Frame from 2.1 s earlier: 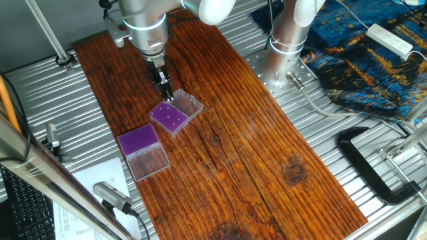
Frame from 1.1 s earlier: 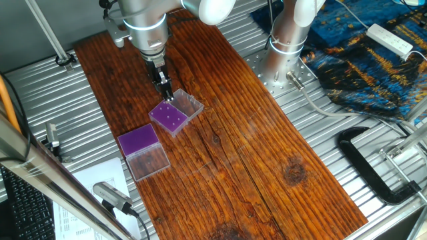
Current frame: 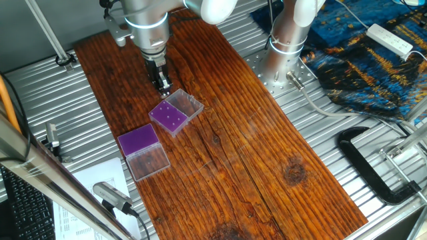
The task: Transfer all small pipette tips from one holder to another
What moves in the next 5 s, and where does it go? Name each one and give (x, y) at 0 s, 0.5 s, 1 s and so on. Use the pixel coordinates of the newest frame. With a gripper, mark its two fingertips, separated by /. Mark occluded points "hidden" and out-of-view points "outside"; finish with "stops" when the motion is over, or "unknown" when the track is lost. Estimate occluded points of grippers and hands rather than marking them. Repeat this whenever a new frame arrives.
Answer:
gripper: (163, 97)/(158, 89) (159, 93)/(159, 93) (159, 93)/(159, 93) (159, 95)/(159, 95) (160, 102)/(160, 102) (163, 111)/(163, 111) (164, 112)/(164, 112) (166, 115)/(166, 115) stops

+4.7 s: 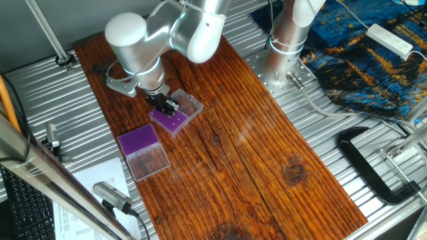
small clear pipette tip: (168, 117) (168, 117) (168, 117) (168, 117) (168, 117) (168, 117) (168, 117) (165, 115) (160, 115) (156, 116) (156, 116)
gripper: (170, 116)/(166, 114) (168, 114)/(168, 114) (170, 116)/(165, 114) (167, 116)/(167, 116) (170, 117)/(165, 115) (168, 116)/(167, 116) (167, 115)/(167, 115) (166, 111)/(166, 110) (159, 113)/(158, 113) (155, 116)/(154, 115) (155, 116)/(155, 115)

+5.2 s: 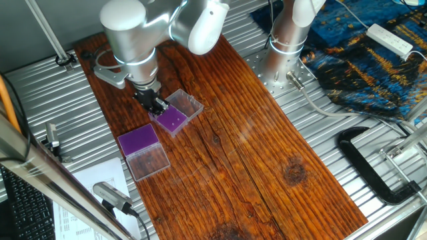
small clear pipette tip: (156, 117) (154, 122) (151, 127) (149, 131) (149, 138) (150, 140) stops
gripper: (155, 116)/(155, 115) (155, 116)/(155, 115) (154, 117)/(153, 117) (150, 130)/(149, 129) (148, 137)/(147, 137) (150, 136)/(149, 136) (151, 137)/(150, 136) (151, 138)/(151, 138) (152, 139)/(151, 138) (152, 138)/(151, 138) (156, 137)/(151, 134)

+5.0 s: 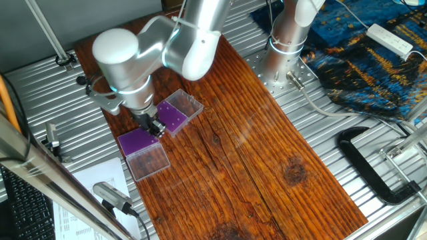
gripper: (156, 137)/(151, 134) (166, 130)/(163, 128) (168, 127)/(168, 127) (171, 127)/(168, 125) (171, 124)/(171, 124) stops

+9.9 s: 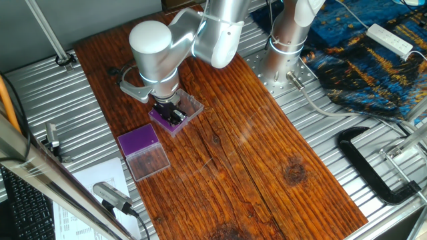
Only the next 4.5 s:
small clear pipette tip: (173, 123) (172, 124) (170, 121) (165, 121) (155, 126) (150, 131) stops
gripper: (173, 125)/(171, 124) (172, 124)/(171, 124) (170, 119)/(170, 118) (167, 119)/(166, 118) (155, 124)/(154, 124) (149, 131)/(148, 130) stops

